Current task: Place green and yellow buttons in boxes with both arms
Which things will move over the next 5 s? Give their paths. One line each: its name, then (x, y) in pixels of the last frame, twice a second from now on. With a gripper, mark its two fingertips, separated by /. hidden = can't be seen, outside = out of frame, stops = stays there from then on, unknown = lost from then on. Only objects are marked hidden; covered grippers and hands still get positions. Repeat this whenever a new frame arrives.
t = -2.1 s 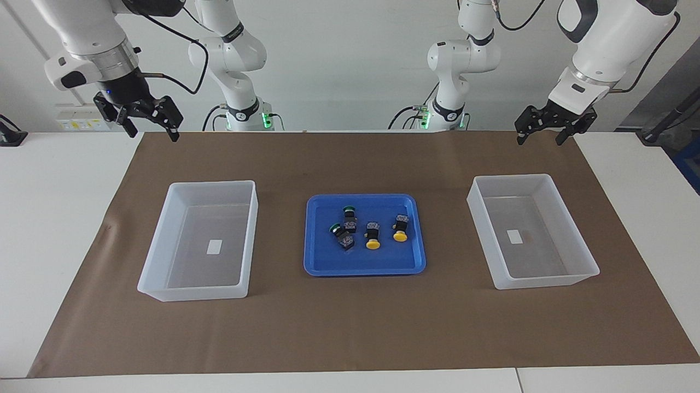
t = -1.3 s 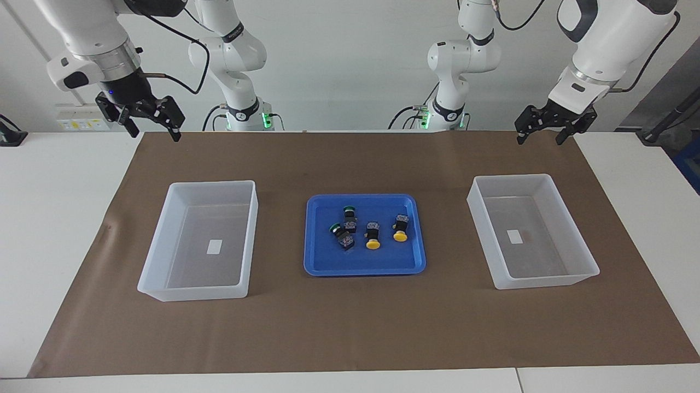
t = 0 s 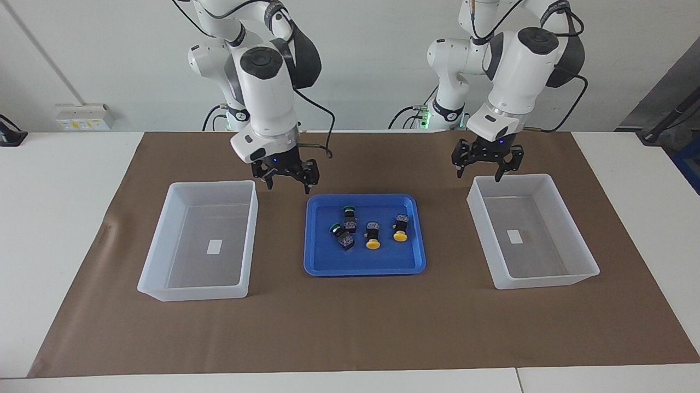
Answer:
green push button: (350, 218) (350, 218) (350, 218) (350, 218) (336, 209) (308, 192) (231, 204) (201, 241) (200, 258) stops
yellow push button: (400, 228) (400, 228) (400, 228) (400, 228) (399, 228) (397, 227) (413, 222) (475, 233) (532, 249) (531, 260) (528, 265)
robot's left gripper: (463, 175)/(498, 179) (417, 192)/(449, 196) (411, 199)/(440, 204) (400, 214)/(426, 219) (386, 221)/(410, 225) (386, 220)/(404, 223) (402, 214)/(415, 216) (463, 225)/(477, 225) (519, 239)/(535, 240) (520, 252)/(535, 254) (518, 257)/(533, 259)
robot's right gripper: (270, 187)/(304, 191) (323, 205)/(354, 208) (332, 207)/(361, 207) (338, 211)/(362, 210) (338, 209)/(350, 209) (309, 181)/(323, 181) (227, 192)/(242, 191) (199, 230)/(214, 230) (196, 247)/(211, 246) (187, 240)/(220, 238) (230, 219)/(265, 209)

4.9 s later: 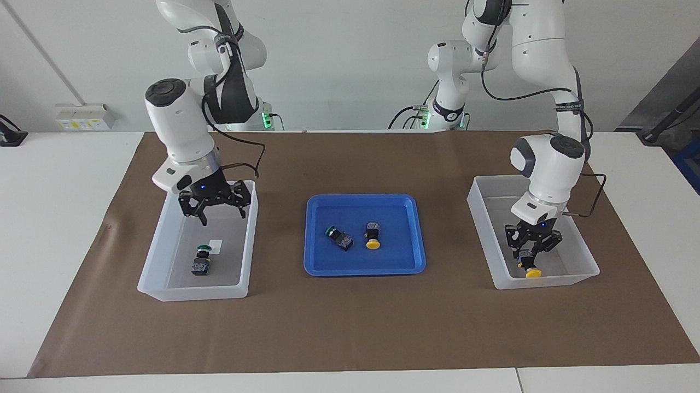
green push button: (340, 237) (340, 237) (340, 237) (340, 237) (340, 237) (333, 225) (259, 211) (206, 217) (212, 221) (218, 229) (218, 229)
yellow push button: (373, 236) (373, 236) (373, 236) (373, 236) (373, 236) (373, 236) (373, 236) (380, 235) (429, 231) (516, 231) (540, 246)
robot's left gripper: (518, 257)/(533, 259) (513, 255)/(545, 258) (520, 237)/(556, 240) (472, 222)/(508, 228) (413, 212)/(446, 221) (385, 207)/(416, 216) (361, 224)/(390, 230) (369, 233)/(381, 236) (422, 225)/(435, 225) (513, 225)/(526, 223) (542, 241)/(555, 239)
robot's right gripper: (209, 223)/(244, 216) (291, 219)/(319, 202) (324, 243)/(346, 224) (333, 245)/(353, 226) (333, 244)/(350, 228) (327, 231)/(337, 223) (247, 212)/(262, 206) (199, 217)/(213, 213) (207, 221)/(220, 218) (198, 226)/(227, 218) (182, 215)/(216, 213)

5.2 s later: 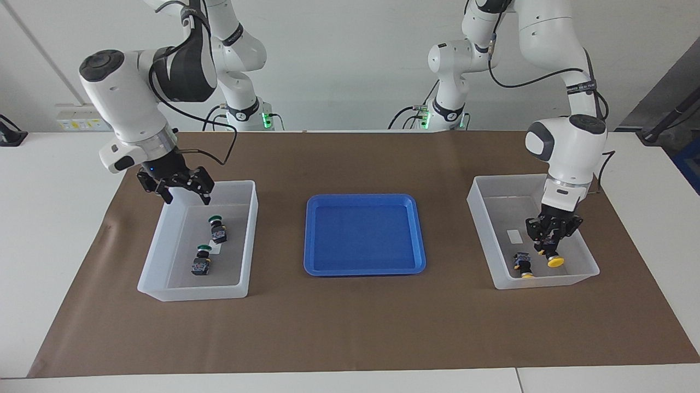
yellow push button: (551, 253) (548, 264) (538, 267) stops
robot's left gripper: (540, 250)/(554, 248) (538, 260)/(552, 259) (530, 262)/(556, 260) (525, 249)/(557, 248) (498, 198)/(532, 200) (499, 165)/(535, 167) (520, 150)/(559, 151) (523, 146)/(561, 146) (529, 148)/(566, 148) stops
robot's right gripper: (170, 201)/(206, 202) (138, 168)/(175, 172) (123, 141)/(161, 147) (122, 138)/(160, 143) (125, 138)/(163, 143) (128, 139)/(168, 141) stops

